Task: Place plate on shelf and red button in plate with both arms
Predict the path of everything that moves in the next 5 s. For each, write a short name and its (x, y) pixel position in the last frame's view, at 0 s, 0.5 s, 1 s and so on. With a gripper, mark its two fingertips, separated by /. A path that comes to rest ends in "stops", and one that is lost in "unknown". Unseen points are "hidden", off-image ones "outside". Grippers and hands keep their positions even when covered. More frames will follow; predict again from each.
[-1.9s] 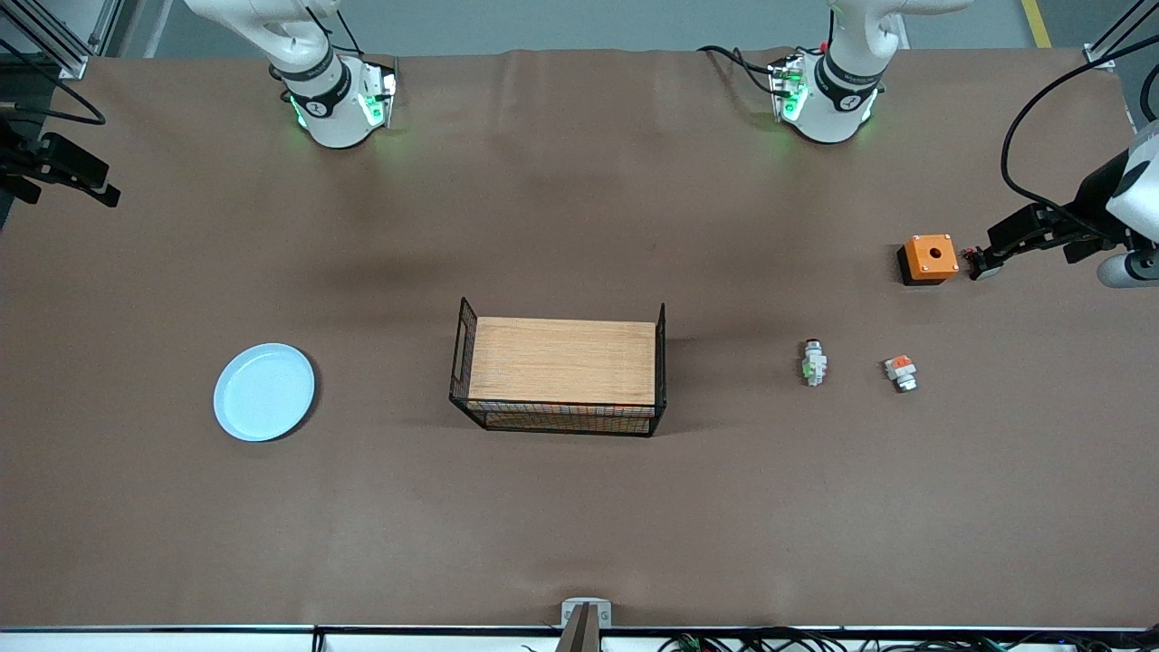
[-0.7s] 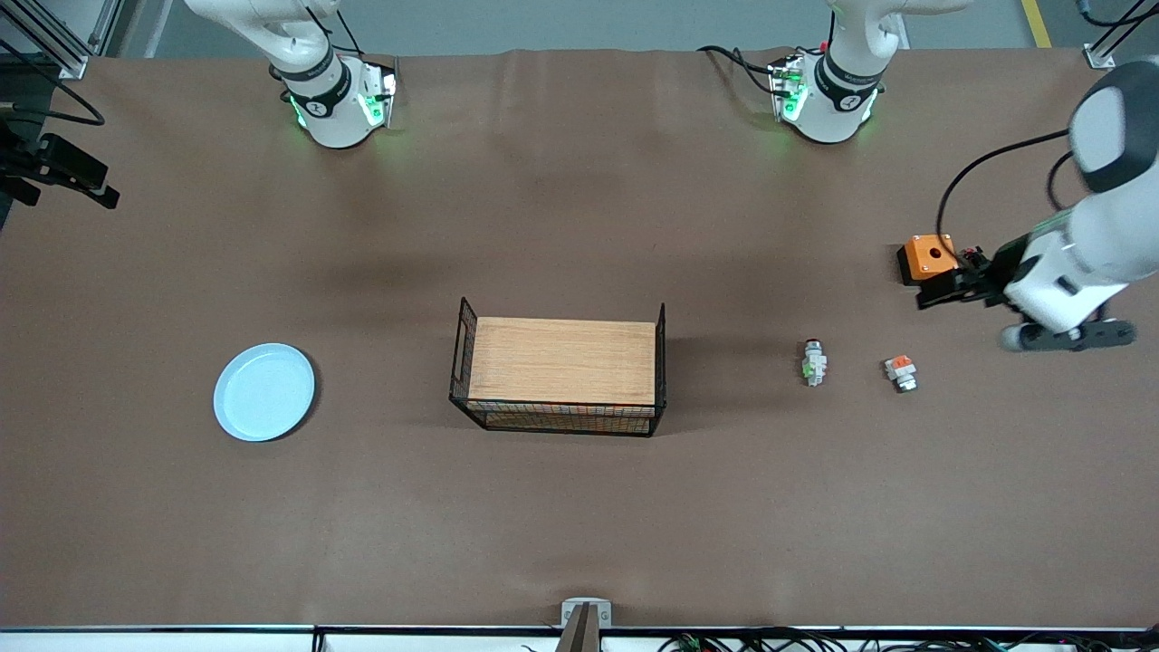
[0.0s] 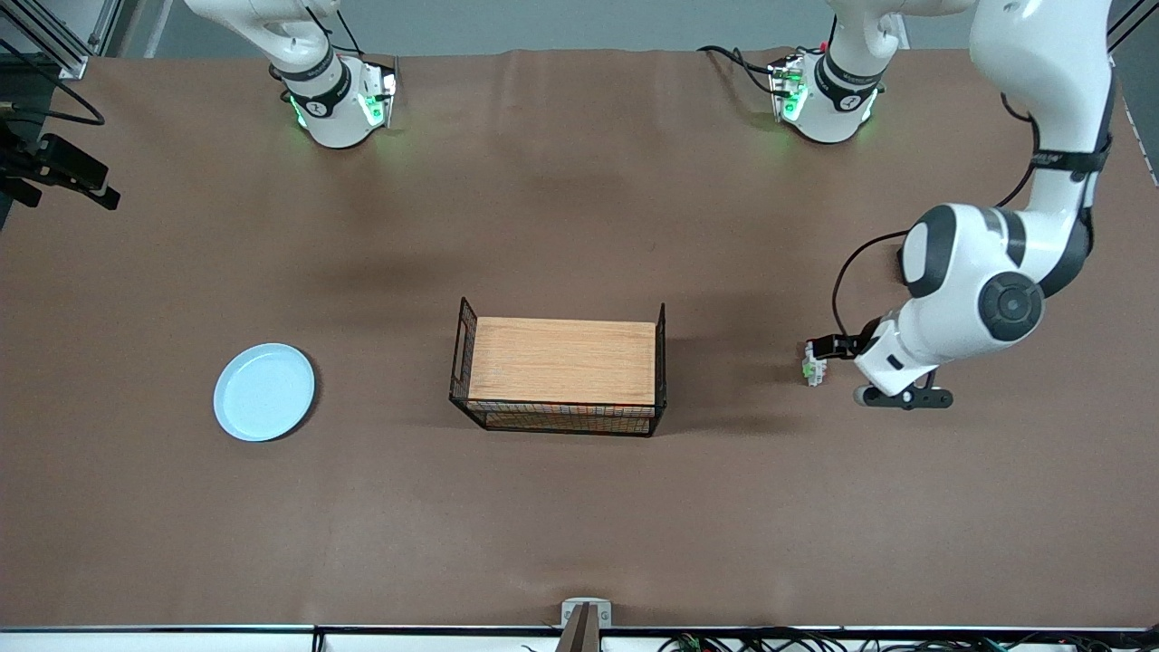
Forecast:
red button with white-green body: (813, 362) (813, 362) (813, 362) (813, 362) (813, 362) (820, 365) (835, 345) (797, 297) (763, 286) (757, 284) (750, 282)
robot's left gripper: (819, 356)/(870, 357) (794, 373)/(842, 375) (788, 367)/(835, 370) (789, 369)/(827, 372) (800, 370)/(818, 371) (802, 372)/(819, 373) (822, 355)/(841, 355) (775, 306)/(796, 302) (754, 303)/(773, 291) (759, 307)/(773, 290) (750, 302)/(762, 284)
robot's right gripper: (42, 201)/(114, 203) (41, 201)/(114, 203) (41, 201)/(114, 203) (41, 201)/(114, 203) (41, 200)/(114, 203) (30, 198)/(104, 201) (67, 248)/(134, 253) (103, 324)/(162, 328) (155, 377)/(207, 380) (177, 396)/(225, 400) (193, 395)/(233, 399)

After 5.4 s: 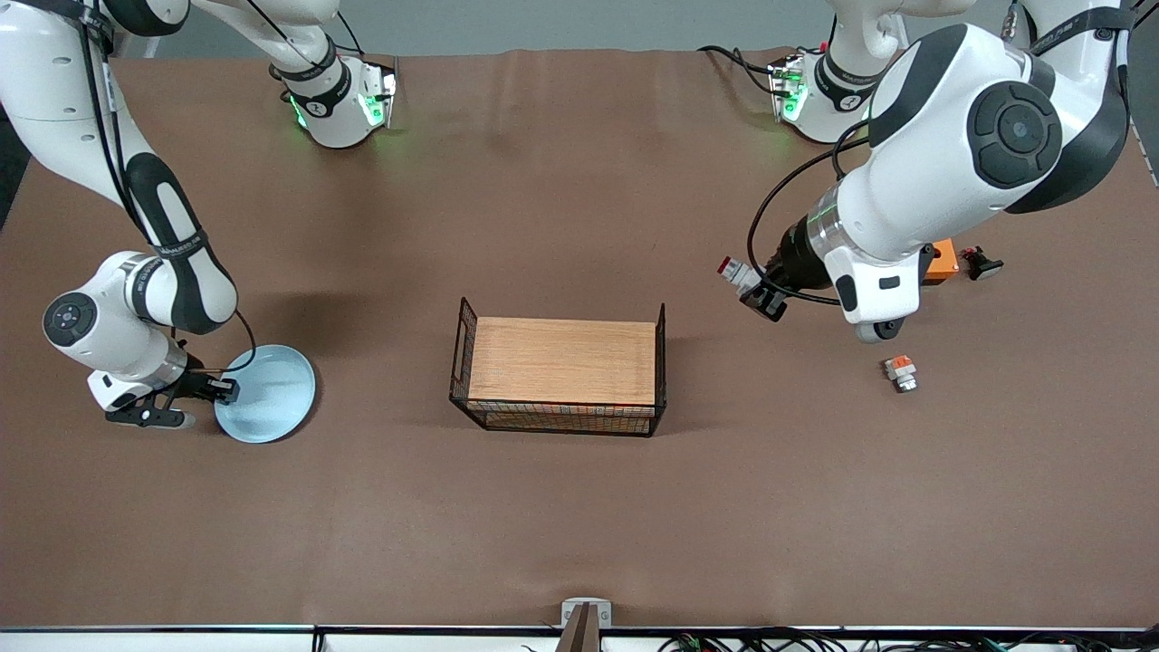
robot's right gripper: (217, 399)/(227, 400) (208, 381)/(210, 381) (199, 335)/(200, 335) (201, 335)/(201, 335) (189, 368)/(190, 368) (183, 393)/(205, 394) (187, 408)/(229, 406) (198, 409)/(233, 407) (210, 408)/(242, 407) (225, 408)/(241, 408) (234, 408)/(235, 408)

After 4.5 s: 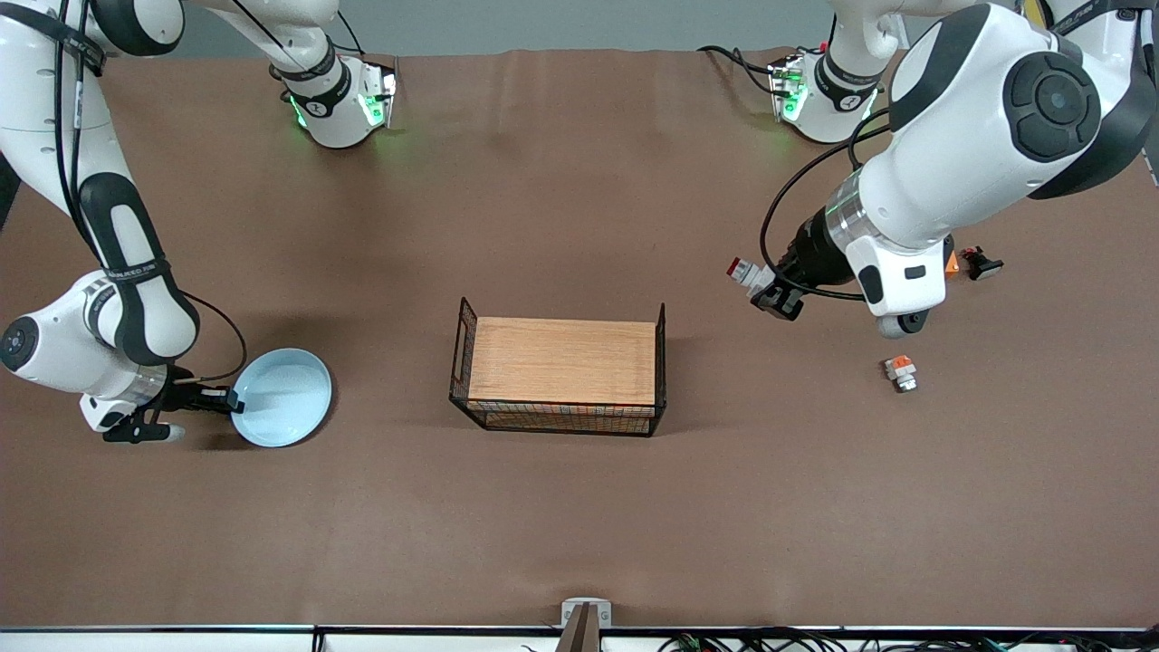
light blue plate: (281, 398) (278, 405) (266, 394) (239, 347) (299, 304) (411, 292) (504, 300) (543, 313) (568, 327) (571, 338) (570, 348)
robot's right gripper: (227, 408)/(239, 408) (234, 408)/(235, 408) (224, 405)/(225, 405) (186, 338)/(187, 338) (245, 251)/(246, 252) (390, 236)/(391, 238) (496, 237)/(496, 239) (555, 261)/(555, 262) (570, 274)/(570, 275) (568, 285)/(568, 286) (567, 294)/(567, 302)

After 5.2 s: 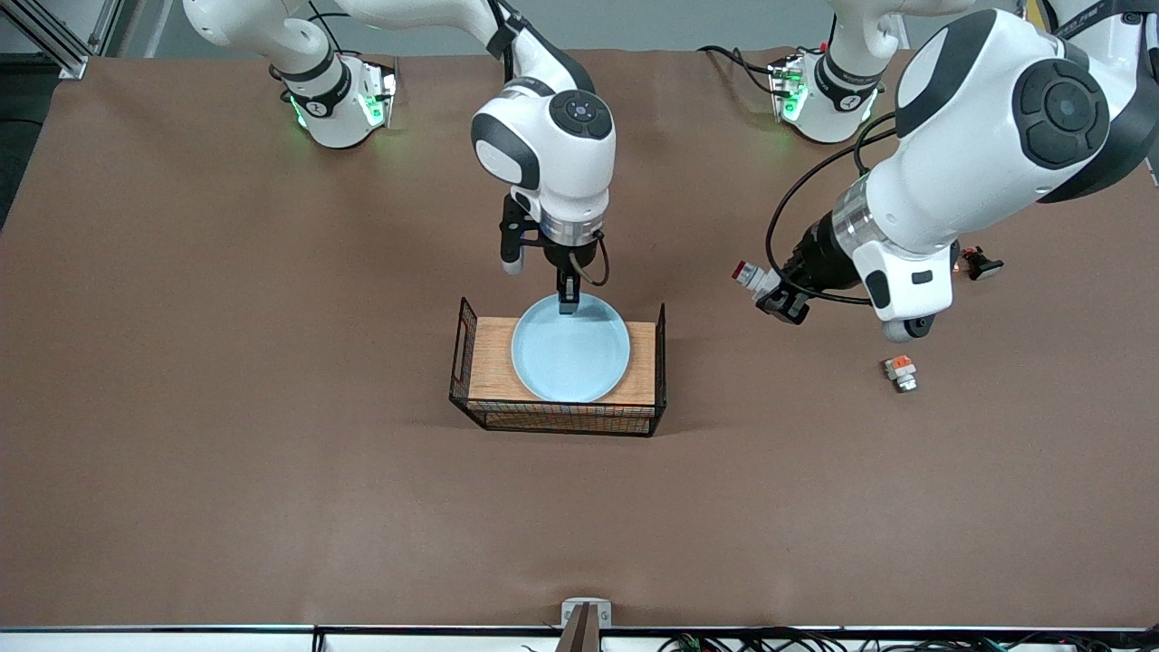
red button with white-green body: (759, 281) (756, 280) (730, 285) (676, 307) (621, 329) (585, 345) (574, 348) stops
robot's left gripper: (762, 307)/(772, 287) (762, 307)/(772, 287) (735, 302)/(745, 283) (635, 299)/(643, 279) (611, 334)/(611, 313) (589, 359)/(588, 340) (582, 359)/(582, 341) (578, 364)/(579, 346) (576, 371)/(578, 344) (580, 379)/(585, 325) (707, 339)/(724, 278)
robot's right gripper: (566, 289)/(566, 312) (542, 269)/(551, 320) (417, 281)/(453, 330) (254, 297)/(314, 327) (111, 309)/(182, 315) (54, 301)/(126, 305) (41, 281)/(115, 289) (17, 239)/(97, 248) (33, 223)/(108, 231) (61, 204)/(133, 209) (52, 195)/(122, 201)

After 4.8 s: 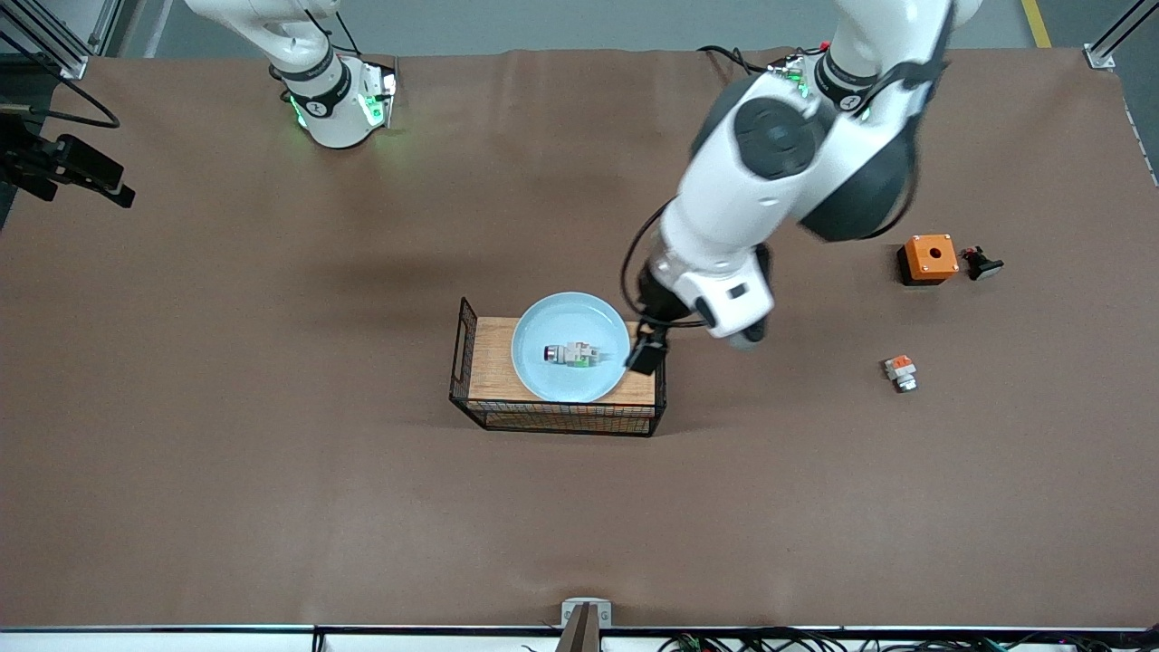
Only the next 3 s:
robot's left gripper: (634, 363)/(645, 304) (808, 311)/(836, 256) (930, 261)/(987, 240) (1027, 256)/(1095, 247) (1043, 255)/(1116, 249) (1034, 262)/(1107, 257) (1032, 256)/(1106, 252)

